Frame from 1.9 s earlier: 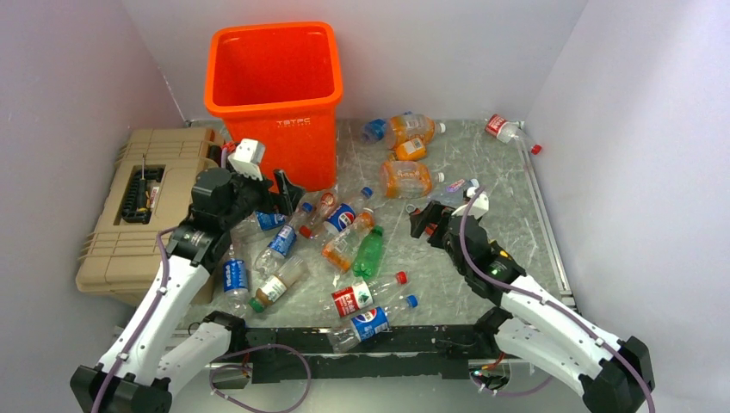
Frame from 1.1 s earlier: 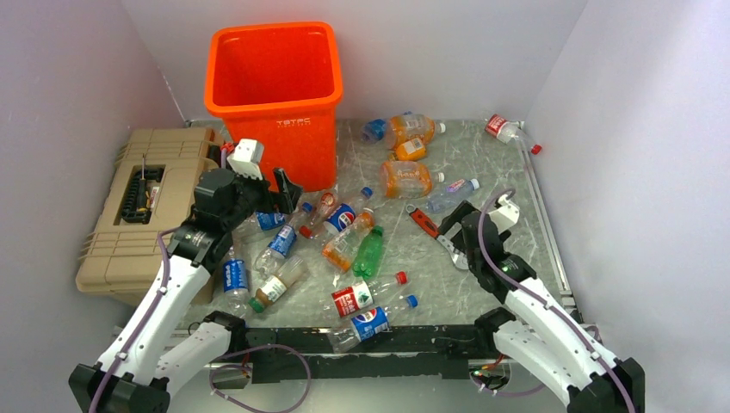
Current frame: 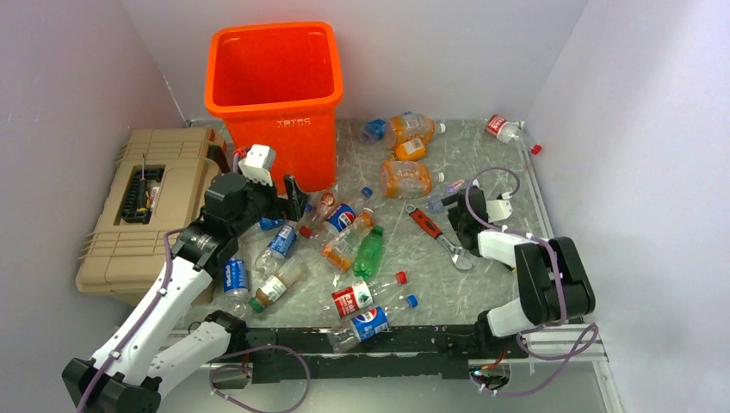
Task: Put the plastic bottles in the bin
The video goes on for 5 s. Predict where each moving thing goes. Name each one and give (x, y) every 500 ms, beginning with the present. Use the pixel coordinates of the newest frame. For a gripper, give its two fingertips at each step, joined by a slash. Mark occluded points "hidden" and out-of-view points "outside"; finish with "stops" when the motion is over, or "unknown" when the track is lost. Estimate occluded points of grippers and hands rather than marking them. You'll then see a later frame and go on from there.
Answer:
clear bottle with white cap: (453, 195) (451, 194) (449, 194) (412, 195) (373, 201) (341, 237) (339, 234) (335, 232) (330, 235) (316, 180) (294, 68)
robot's left gripper: (277, 188)/(308, 195) (276, 188)/(308, 195) (276, 188)/(308, 195) (277, 188)/(308, 195) (276, 186)/(307, 197) (314, 195)/(334, 215) (328, 204)/(343, 226) (335, 210)/(345, 228) (337, 212)/(343, 225) (312, 162)/(325, 174) (253, 0)/(277, 4)
robot's right gripper: (448, 198)/(459, 221) (447, 189)/(454, 205) (446, 196)/(449, 203) (453, 191)/(453, 192) (377, 213)/(377, 213) (353, 242)/(354, 241) (351, 236)/(351, 235) (342, 238)/(342, 237) (337, 243)/(345, 237) (373, 236)/(402, 219) (385, 246)/(413, 234)

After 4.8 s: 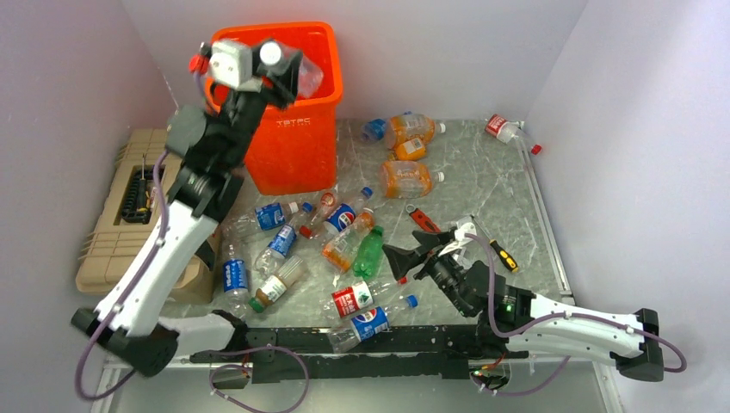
robot's left gripper: (274, 40)/(297, 48) (250, 18)/(276, 19) (252, 38)/(293, 44) (255, 163)/(290, 174) (277, 206)/(306, 211) (293, 211)/(318, 218) (303, 215)/(326, 224) (308, 219)/(330, 227) (310, 220)/(331, 229) (300, 216)/(325, 224) (298, 217)/(324, 224)
robot's right gripper: (384, 244)/(412, 231) (397, 247)/(424, 235) (404, 247)/(432, 237) (383, 249)/(415, 237) (395, 235)/(424, 238) (391, 262)/(412, 269) (390, 266)/(405, 273) (391, 266)/(405, 274) (404, 251)/(422, 263) (417, 268)/(433, 294) (406, 294)/(424, 318)

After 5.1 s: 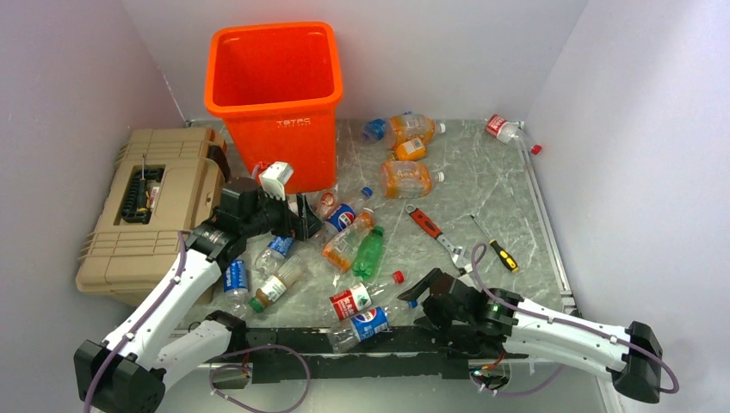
large Pepsi bottle with blue cap: (371, 323) (371, 323) (372, 324) (381, 300) (374, 268) (353, 242) (344, 240) (335, 239) (333, 239) (323, 201) (289, 110)
robot's left gripper: (298, 217)/(323, 224) (297, 217)/(323, 224) (297, 217)/(323, 224) (297, 214)/(322, 221) (332, 194)/(341, 216) (343, 209)/(344, 231) (344, 214)/(347, 231) (345, 215)/(347, 234) (346, 222)/(347, 228) (334, 196)/(340, 203) (283, 42)/(298, 50)
robot's right gripper: (401, 296)/(417, 319) (397, 291)/(408, 310) (402, 291)/(408, 301) (408, 259)/(416, 265) (374, 218)/(385, 214) (352, 198)/(361, 193) (336, 196)/(344, 191) (334, 195)/(341, 190) (327, 196)/(342, 189) (387, 207)/(412, 193) (397, 222)/(424, 213)

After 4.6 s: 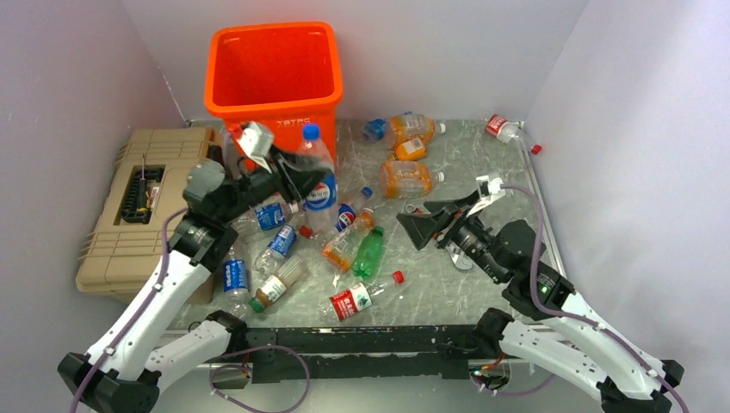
large Pepsi bottle with blue cap: (318, 180) (277, 83) (270, 77) hidden hidden hidden hidden hidden hidden hidden hidden
robot's left gripper: (321, 160)/(330, 168) (256, 10)/(272, 15) (258, 38)/(276, 38) (229, 31)/(268, 33) (254, 140)/(285, 145) (300, 203)/(323, 211) (303, 205)/(325, 211) (299, 204)/(323, 208) (300, 207)/(324, 211) (300, 206)/(325, 211) (290, 204)/(318, 208)
robot's right gripper: (398, 213)/(424, 202) (401, 226)/(428, 218) (414, 233)/(442, 225) (415, 231)/(444, 226) (407, 220)/(438, 225) (397, 239)/(421, 250) (389, 268)/(408, 283) (393, 266)/(405, 283) (387, 275)/(395, 286) (389, 274)/(395, 282) (396, 246)/(404, 247)

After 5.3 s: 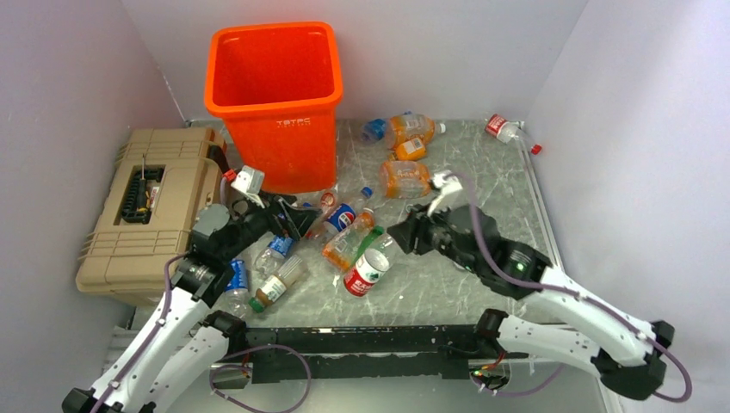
red-label water bottle with red cap: (372, 265) (363, 256) (342, 253) (329, 246) (328, 242) (330, 220) (331, 200) (329, 202) (327, 204) (336, 156) (325, 71)
robot's left gripper: (297, 197)/(321, 209) (338, 218)/(343, 239) (340, 222)/(341, 248) (341, 232)/(342, 247) (340, 232)/(341, 243) (339, 202)/(341, 213) (339, 175)/(340, 186) (335, 181)/(337, 193) (337, 188)/(339, 199) (267, 178)/(292, 204) (261, 200)/(291, 216)
robot's right gripper: (389, 228)/(401, 223) (362, 223)/(372, 212) (335, 218)/(344, 206) (325, 213)/(334, 201) (329, 221)/(354, 190) (355, 252)/(373, 219) (331, 238)/(349, 211) (316, 224)/(340, 198) (302, 224)/(317, 204) (310, 201)/(324, 185) (298, 57)/(320, 49)

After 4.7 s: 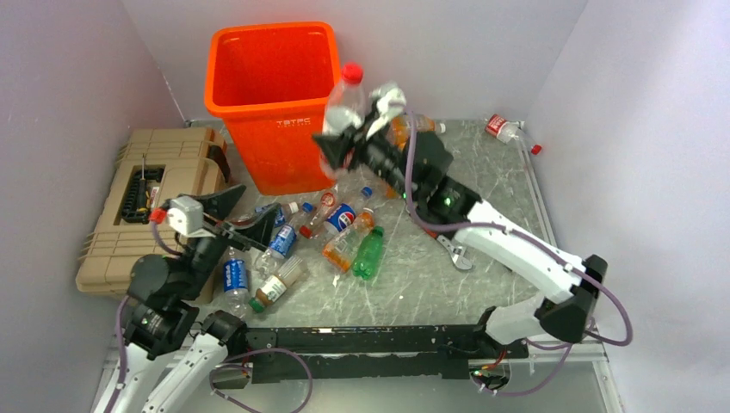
red-label water bottle with red cap: (343, 122) (312, 35) hidden hidden hidden hidden hidden hidden hidden hidden hidden
robot's left gripper: (246, 184)/(279, 201) (263, 199)/(294, 215) (268, 199)/(297, 216) (267, 198)/(296, 213) (270, 198)/(298, 212) (274, 200)/(301, 215) (275, 202)/(302, 217) (276, 202)/(303, 218) (275, 203)/(303, 217) (272, 202)/(301, 216) (293, 196)/(314, 211)
robot's right gripper: (313, 133)/(332, 121) (288, 36)/(309, 30) (275, 64)/(308, 52) (283, 46)/(318, 31) (355, 129)/(386, 116) (365, 214)/(390, 212) (372, 227)/(397, 236) (367, 239)/(390, 250) (360, 250)/(380, 258) (370, 257)/(381, 260) (377, 258)/(387, 249)

